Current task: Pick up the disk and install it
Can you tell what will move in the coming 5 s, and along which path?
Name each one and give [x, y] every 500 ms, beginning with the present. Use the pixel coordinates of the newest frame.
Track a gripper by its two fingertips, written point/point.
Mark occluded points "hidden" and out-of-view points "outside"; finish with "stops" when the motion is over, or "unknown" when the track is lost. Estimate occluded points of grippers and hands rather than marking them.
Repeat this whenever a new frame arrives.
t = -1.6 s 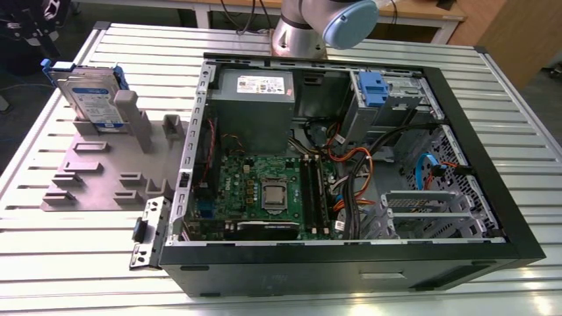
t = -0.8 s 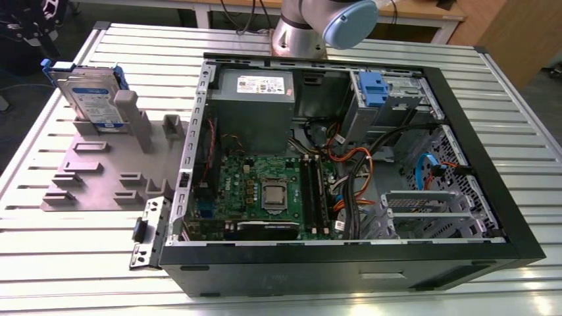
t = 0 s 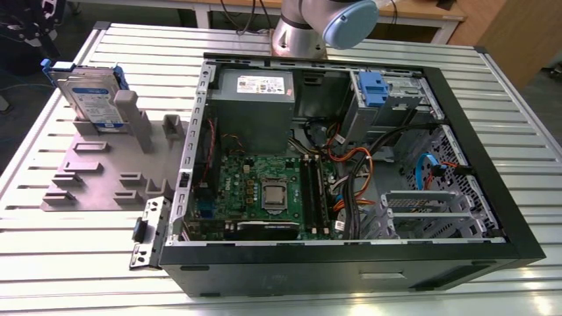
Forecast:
black robot gripper: [49, 59]/[57, 54] [48, 60]/[57, 53] [48, 60]/[58, 53] [47, 61]/[58, 53] [47, 61]/[58, 53] [47, 61]/[58, 53] [47, 61]/[58, 53] [48, 62]/[59, 52] [48, 64]/[60, 52] [49, 66]/[62, 51] [49, 70]/[65, 50]

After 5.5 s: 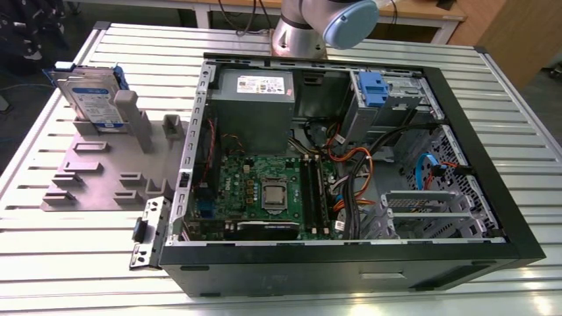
black robot gripper: [50, 74]/[68, 51] [52, 76]/[69, 53] [54, 79]/[70, 55] [55, 82]/[71, 58] [58, 83]/[73, 60] [60, 85]/[74, 62] [62, 87]/[76, 64] [64, 88]/[78, 66] [66, 90]/[79, 69] stops

